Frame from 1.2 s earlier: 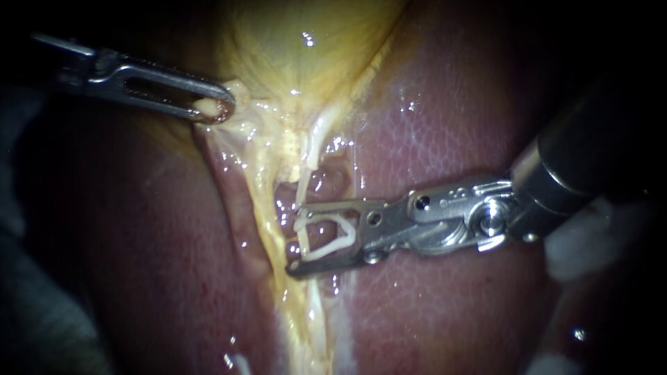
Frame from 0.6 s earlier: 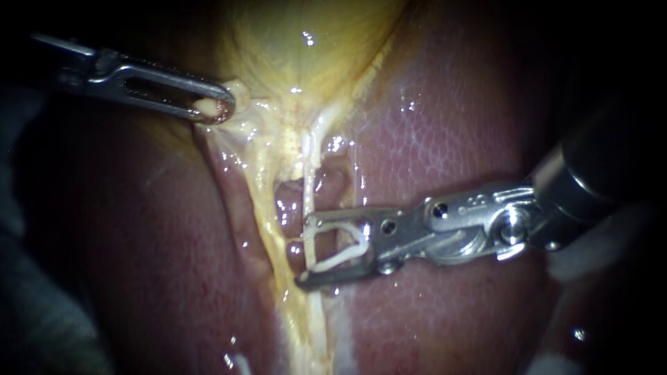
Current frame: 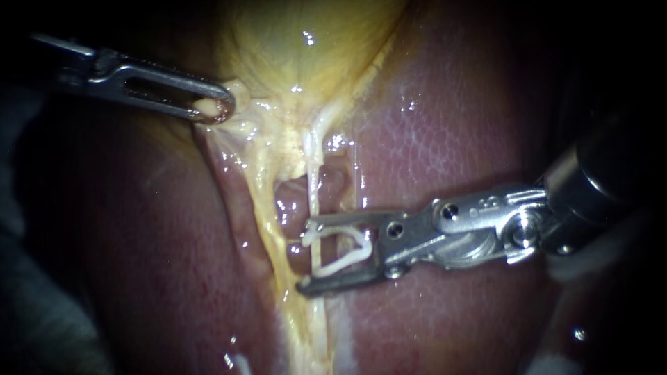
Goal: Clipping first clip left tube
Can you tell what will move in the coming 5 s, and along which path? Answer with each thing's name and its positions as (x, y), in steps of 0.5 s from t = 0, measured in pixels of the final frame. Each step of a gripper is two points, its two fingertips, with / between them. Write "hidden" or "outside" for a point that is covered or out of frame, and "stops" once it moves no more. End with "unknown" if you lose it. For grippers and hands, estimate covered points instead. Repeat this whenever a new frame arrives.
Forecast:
white surgical clip: (340, 247) (333, 248) (329, 247) (326, 245) (316, 245) (296, 254) (275, 263) (261, 276) (257, 284) (263, 283) (266, 281)
yellowish tissue tube: (275, 246) (275, 246) (275, 246) (275, 246) (274, 246) (274, 246) (273, 247) (267, 253) (264, 257) stops
right gripper: (306, 224)/(298, 288) (299, 229)/(292, 286) (295, 231)/(289, 282) (294, 231)/(287, 277) (284, 231)/(278, 277) (265, 239)/(257, 285) (244, 247)/(237, 294) (230, 258)/(223, 308) (225, 267)/(217, 316) (226, 273)/(222, 304) (226, 277)/(226, 292)

